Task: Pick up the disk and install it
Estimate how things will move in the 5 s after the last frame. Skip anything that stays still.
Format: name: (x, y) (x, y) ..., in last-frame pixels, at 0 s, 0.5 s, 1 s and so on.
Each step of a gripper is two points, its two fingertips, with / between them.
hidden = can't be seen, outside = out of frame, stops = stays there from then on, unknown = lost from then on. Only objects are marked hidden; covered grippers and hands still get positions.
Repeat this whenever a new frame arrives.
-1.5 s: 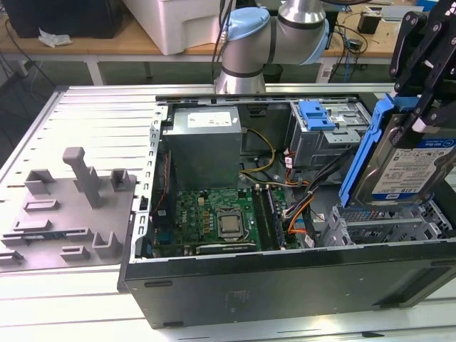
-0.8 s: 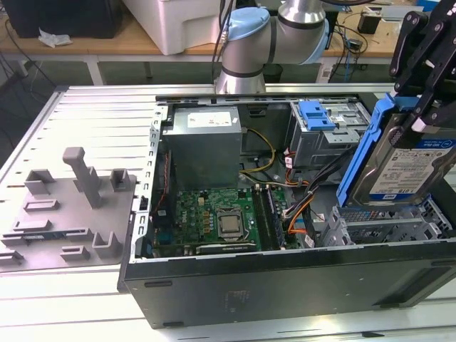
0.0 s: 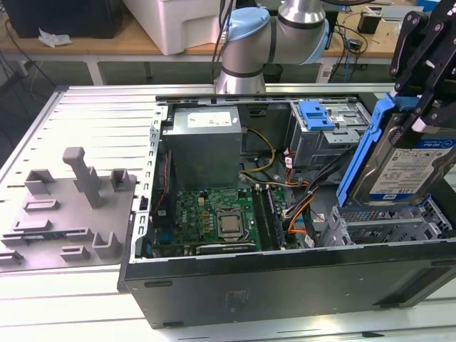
hard drive in blue caddy: (401, 152) (402, 153) (404, 154) (405, 155) (406, 156) (406, 157) (406, 157) (406, 157) (407, 157) stops
gripper: (390, 126)/(401, 143) (391, 126)/(403, 143) (393, 127)/(406, 144) (393, 129)/(406, 146) (393, 129)/(407, 146) (393, 130)/(407, 147) (393, 131)/(407, 147) (394, 131)/(407, 148) (394, 131)/(407, 148) (397, 133)/(411, 150) (397, 134)/(411, 151)

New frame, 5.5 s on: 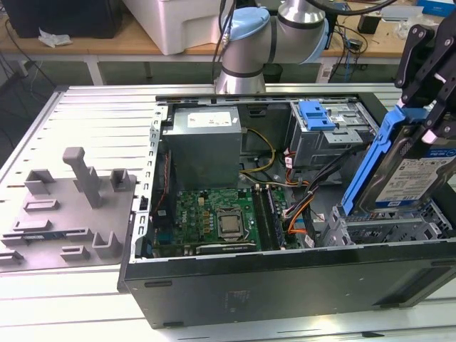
hard drive in blue caddy: (409, 161) (408, 162) (408, 162) (408, 162) (407, 163) (407, 165) (407, 166) (406, 167) stops
gripper: (396, 136)/(409, 153) (396, 136)/(409, 153) (395, 136)/(408, 153) (395, 137)/(408, 154) (394, 138)/(407, 155) (394, 139)/(407, 156) (393, 140)/(406, 157) (393, 141)/(406, 158) stops

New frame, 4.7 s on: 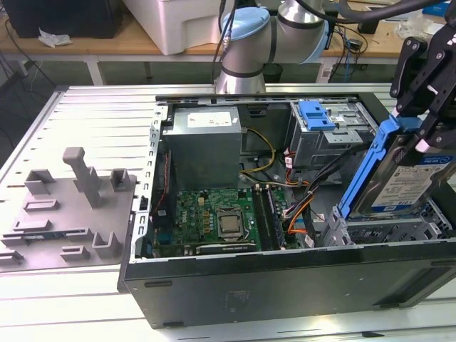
hard drive in blue caddy: (405, 169) (404, 170) (404, 171) (403, 173) (402, 173) (401, 175) (400, 177) (400, 178) (399, 180) stops
gripper: (392, 143)/(404, 160) (391, 144)/(403, 161) (390, 145)/(403, 162) (389, 146)/(401, 163) (389, 148)/(401, 165) (388, 149)/(400, 166) (387, 151)/(399, 168) (386, 152)/(398, 169) (386, 154)/(397, 171) stops

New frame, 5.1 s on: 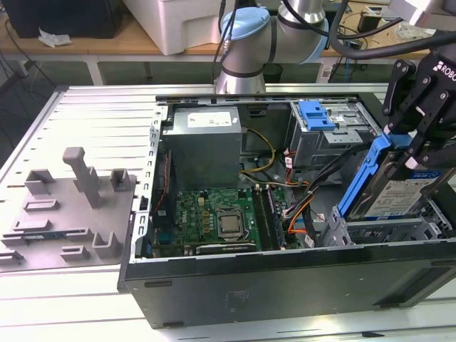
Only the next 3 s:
hard drive in blue caddy: (397, 183) (396, 184) (392, 190) (384, 203) (375, 216) (367, 229) (361, 239)

